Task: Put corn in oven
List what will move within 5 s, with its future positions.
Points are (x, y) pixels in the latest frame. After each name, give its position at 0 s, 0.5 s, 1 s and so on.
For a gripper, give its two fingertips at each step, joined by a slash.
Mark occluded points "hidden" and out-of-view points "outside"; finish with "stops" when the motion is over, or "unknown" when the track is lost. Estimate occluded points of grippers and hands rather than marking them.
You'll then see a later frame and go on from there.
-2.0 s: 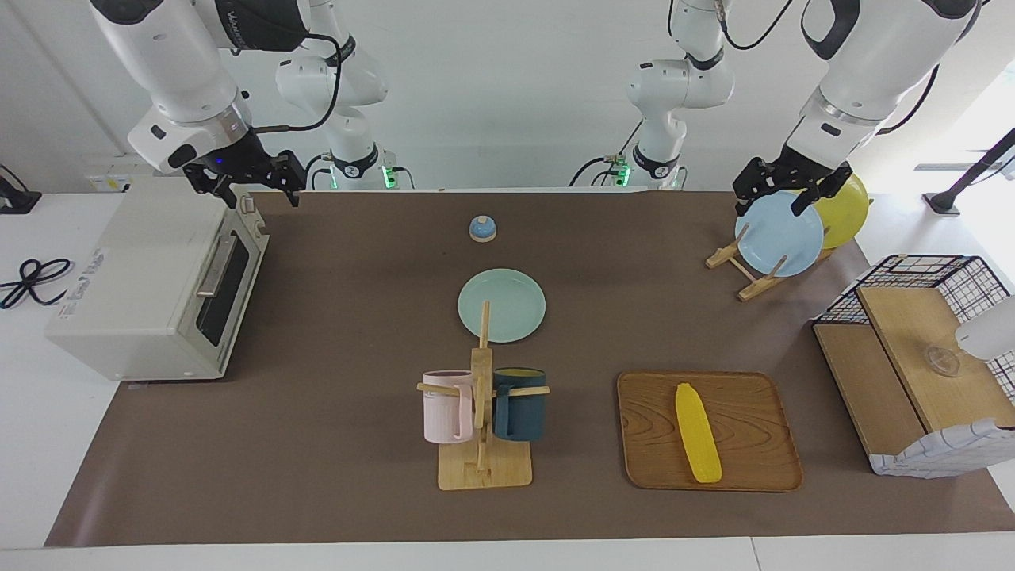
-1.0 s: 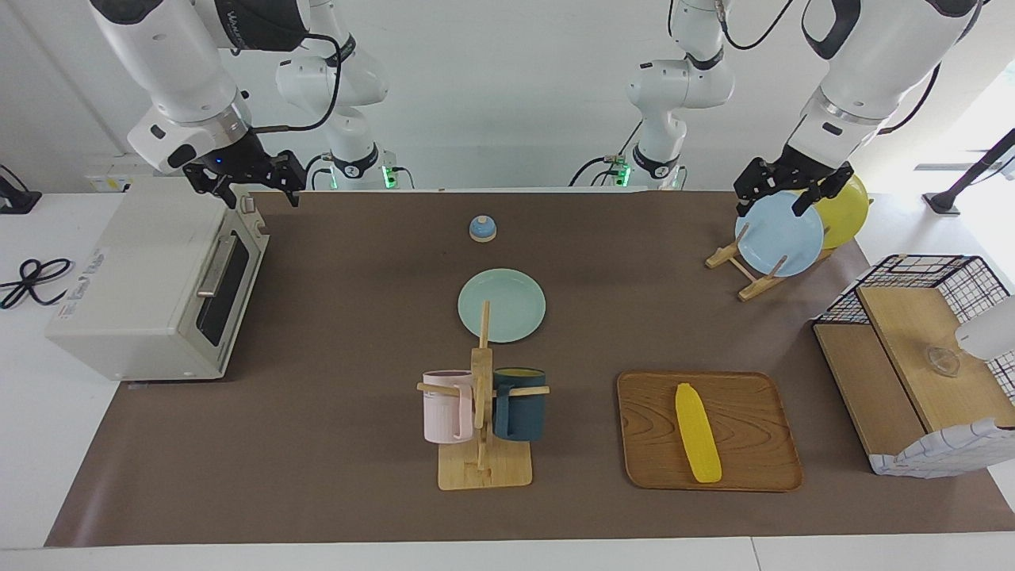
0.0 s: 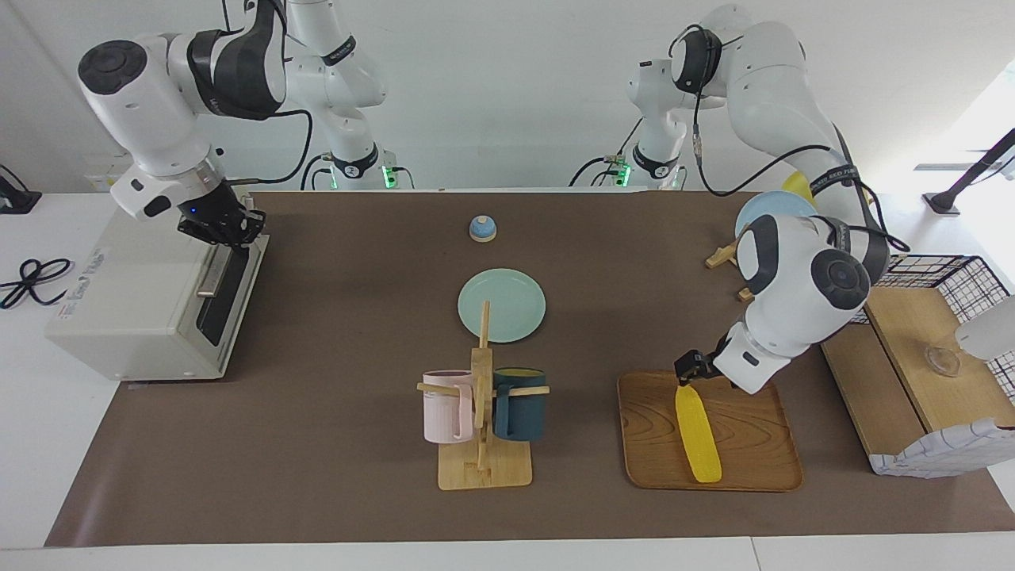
yellow corn cob: (698, 433) (698, 433) (698, 433) (701, 432) (692, 403) (648, 346) (525, 297) (502, 298) stops
oven door with glass window: (227, 290) (227, 290) (227, 290) (227, 290) (228, 290) (232, 290) (254, 297) (272, 310) stops
robot's left gripper: (687, 384)/(735, 384) (682, 423)/(729, 423) (676, 435)/(720, 435) (692, 441)/(719, 441) (688, 413)/(716, 411) (602, 327)/(629, 323) (505, 293)/(531, 293) (486, 304)/(510, 304) (486, 306)/(509, 307) (485, 305)/(511, 307) (500, 295)/(541, 296)
robot's right gripper: (243, 254)/(244, 254) (230, 263)/(230, 263) (221, 263)/(221, 263) (218, 262)/(218, 262) (220, 263)/(221, 263) (254, 270)/(254, 270) (295, 287)/(295, 287) (323, 314)/(324, 314) (325, 317)/(326, 317) (294, 269)/(323, 267) (319, 252)/(368, 243)

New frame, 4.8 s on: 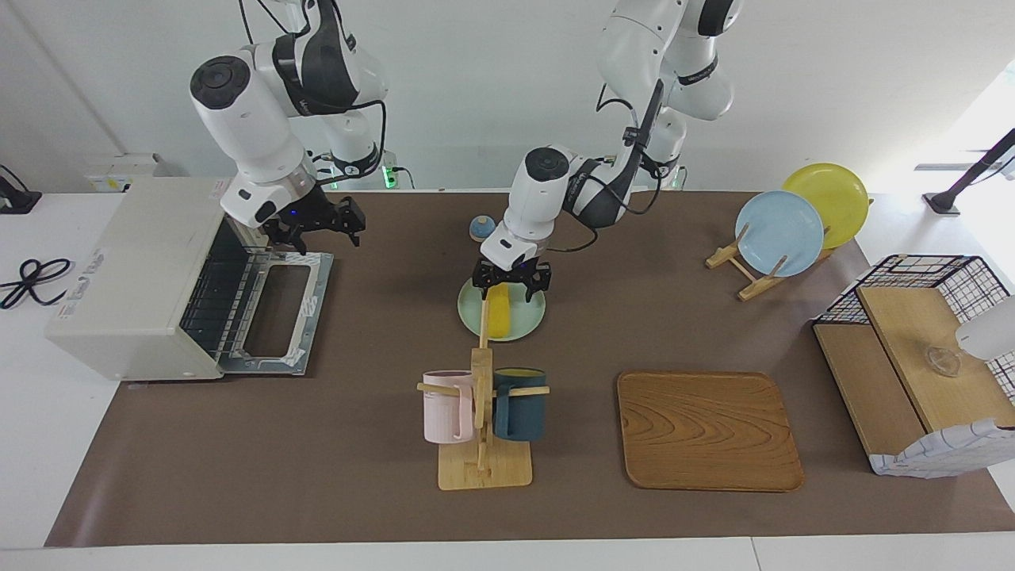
yellow corn cob: (496, 301) (496, 301) (496, 301) (496, 301) (496, 301) (496, 301) (493, 300) (479, 303) (398, 298) (315, 293) (248, 291)
light green plate: (501, 305) (501, 305) (501, 305) (501, 305) (501, 305) (501, 305) (497, 301) (484, 304) (402, 299) (318, 292) (253, 290)
robot's left gripper: (485, 301)/(526, 303) (555, 279)/(599, 277) (677, 262)/(723, 259) (724, 244)/(773, 241) (723, 220)/(774, 218) (735, 222)/(788, 220) stops
robot's right gripper: (306, 252)/(355, 244) (356, 244)/(405, 237) (453, 228)/(500, 226) (521, 265)/(563, 265) (532, 286)/(568, 283) (533, 292)/(551, 289) (533, 293)/(534, 293) (515, 292)/(516, 292) (434, 302)/(436, 302) (361, 283)/(363, 283) (295, 284)/(297, 283)

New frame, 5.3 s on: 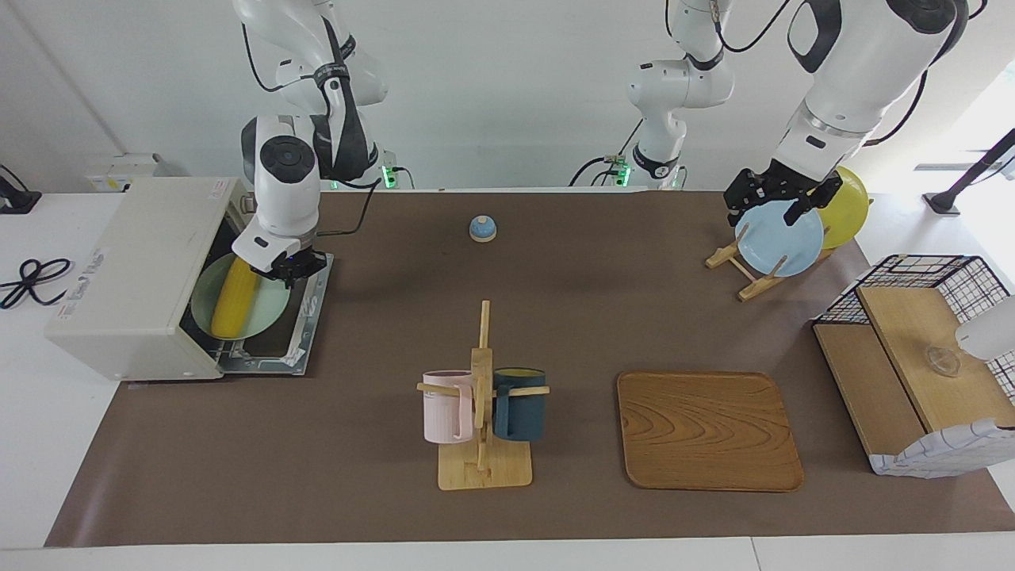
yellow corn cob: (236, 295) (217, 285) (221, 285) (227, 287) (227, 287) (227, 287) (227, 287) (227, 287) (227, 287) (223, 286) (212, 282)
light green plate: (241, 295) (223, 285) (225, 286) (230, 287) (230, 287) (230, 287) (230, 287) (230, 287) (230, 287) (227, 286) (217, 282)
robot's right gripper: (287, 286)/(289, 286) (268, 278)/(269, 278) (254, 276)/(274, 275) (262, 278)/(285, 277) (335, 288)/(336, 288) (345, 294)/(346, 294) (333, 288)/(333, 288) (332, 285)/(332, 285) (330, 284)/(331, 285) (328, 281)/(328, 281) (308, 272)/(309, 272)

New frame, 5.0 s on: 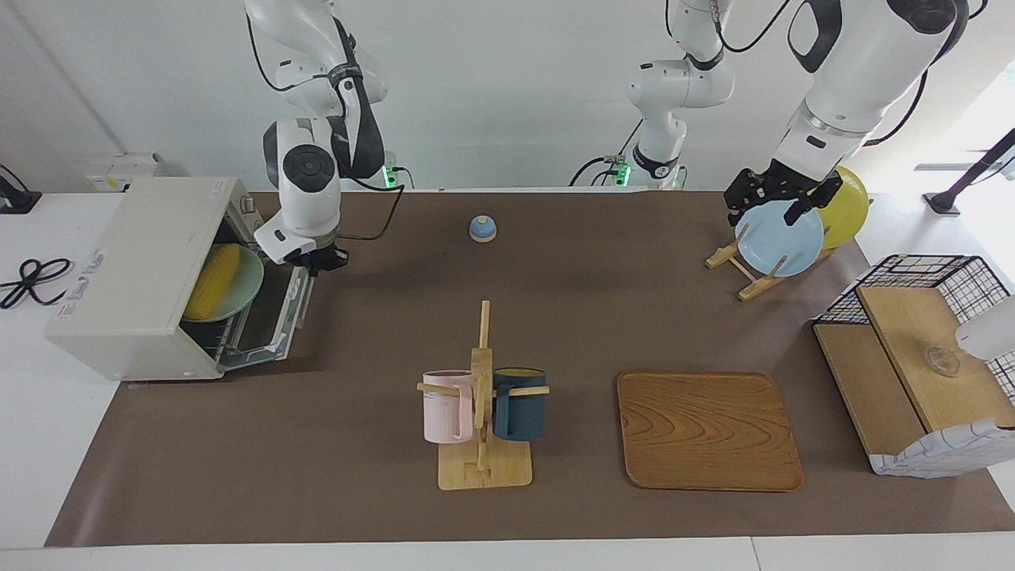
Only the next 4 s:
oven door with glass window: (266, 303) (253, 295) (228, 290) stops
robot's right gripper: (309, 273)/(309, 273) (271, 259)/(272, 259) (227, 248)/(228, 248) (219, 247)/(220, 247) (215, 235)/(215, 235) (259, 234)/(260, 234) (259, 232)/(297, 228) (248, 218)/(307, 211) (234, 208)/(294, 205)

